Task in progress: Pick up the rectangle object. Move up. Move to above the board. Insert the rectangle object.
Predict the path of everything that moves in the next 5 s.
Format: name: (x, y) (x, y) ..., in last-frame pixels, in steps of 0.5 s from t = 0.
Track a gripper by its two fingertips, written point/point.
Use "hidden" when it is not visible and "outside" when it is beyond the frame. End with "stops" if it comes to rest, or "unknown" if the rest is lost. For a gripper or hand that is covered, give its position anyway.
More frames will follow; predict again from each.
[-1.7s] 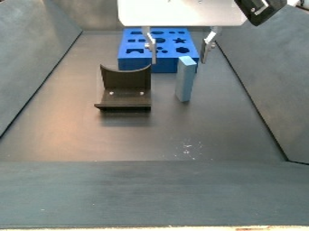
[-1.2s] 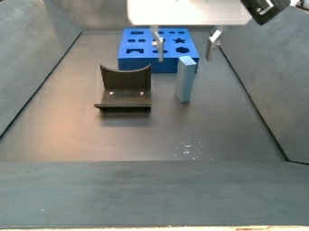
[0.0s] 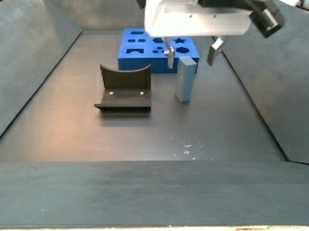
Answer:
robot gripper: (171, 68)/(210, 65) (170, 74)/(207, 72) (177, 80)/(199, 78) (181, 81)/(194, 79) stops

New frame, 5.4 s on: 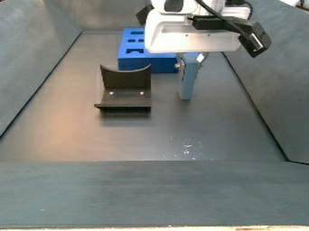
light blue rectangular block: (188, 78) (189, 66) (192, 37) (195, 13) (197, 0) hidden hidden (170, 0) (166, 0) (161, 0) (158, 0)
robot gripper: (181, 80)/(195, 78) (182, 68)/(196, 66) (184, 40)/(199, 38) (186, 18)/(202, 16) outside outside outside outside outside outside outside

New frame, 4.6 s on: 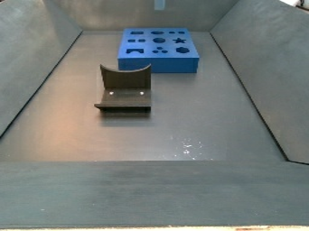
light blue rectangular block: (160, 0) (157, 0) (155, 0) (154, 2) (154, 4) (154, 4) (154, 4) (149, 5) (143, 7) (138, 9) (137, 13)
robot gripper: outside outside (150, 0)/(159, 1) (150, 4)/(158, 4) (150, 6)/(157, 7) (152, 6)/(156, 7) (154, 5)/(154, 8) (149, 7)/(149, 9) (144, 8)/(143, 11) (138, 10)/(137, 12) (138, 14)/(136, 16)

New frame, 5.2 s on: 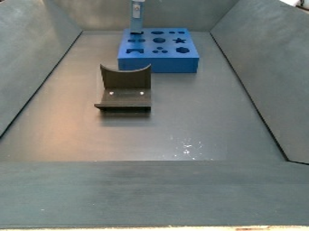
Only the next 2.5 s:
light blue rectangular block: (137, 15) (138, 17) (141, 19) (141, 25) (141, 27) (141, 29)
robot gripper: (138, 15)/(136, 18) (138, 18)/(137, 20) (142, 19)/(141, 22) (141, 25)/(141, 27) (141, 27)/(140, 30) (141, 29)/(140, 32)

